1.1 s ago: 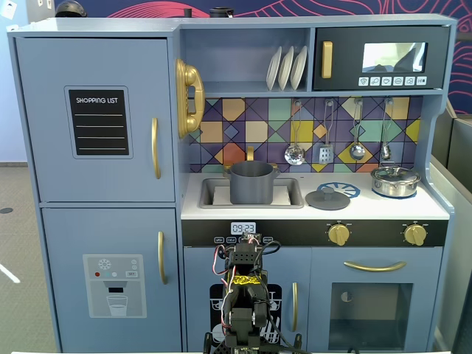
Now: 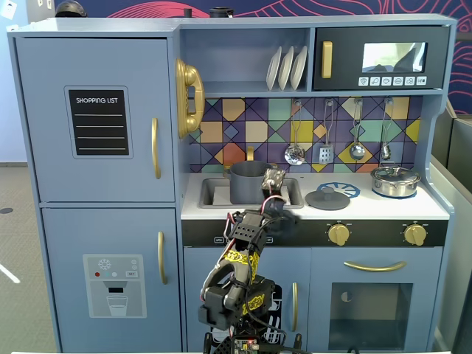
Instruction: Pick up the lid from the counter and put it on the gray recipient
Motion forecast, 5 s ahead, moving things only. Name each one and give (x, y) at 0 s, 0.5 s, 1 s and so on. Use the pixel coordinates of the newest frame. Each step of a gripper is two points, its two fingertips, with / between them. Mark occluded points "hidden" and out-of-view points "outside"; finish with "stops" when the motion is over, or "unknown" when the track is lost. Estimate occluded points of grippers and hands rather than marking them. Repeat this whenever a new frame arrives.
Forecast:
gray pot lid: (327, 199) (327, 199) (327, 199) (327, 199) (329, 199) (333, 192) (316, 178) (285, 162) (263, 158) (253, 162) (252, 164)
black robot gripper: (279, 218)/(293, 221) (305, 197)/(324, 195) (312, 195)/(331, 191) (321, 194)/(340, 194) (325, 193)/(336, 194) (328, 186)/(337, 187) (310, 172)/(318, 173) (279, 155)/(287, 156) (258, 151)/(267, 152) (248, 154)/(257, 154) (247, 156)/(256, 156)

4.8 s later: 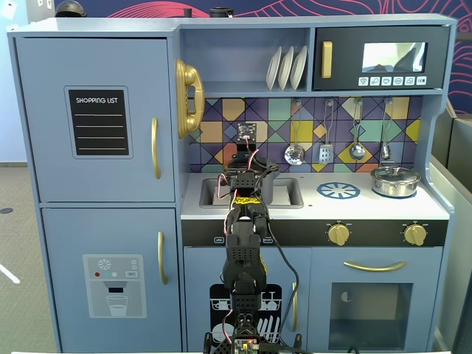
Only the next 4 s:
black robot gripper: (246, 156)/(255, 156) (249, 158)/(257, 158) (248, 159)/(259, 159) (249, 160)/(268, 161) (243, 163)/(267, 164) (244, 205)/(258, 205) (246, 245)/(251, 245) (246, 251)/(250, 251) (246, 251)/(250, 251)

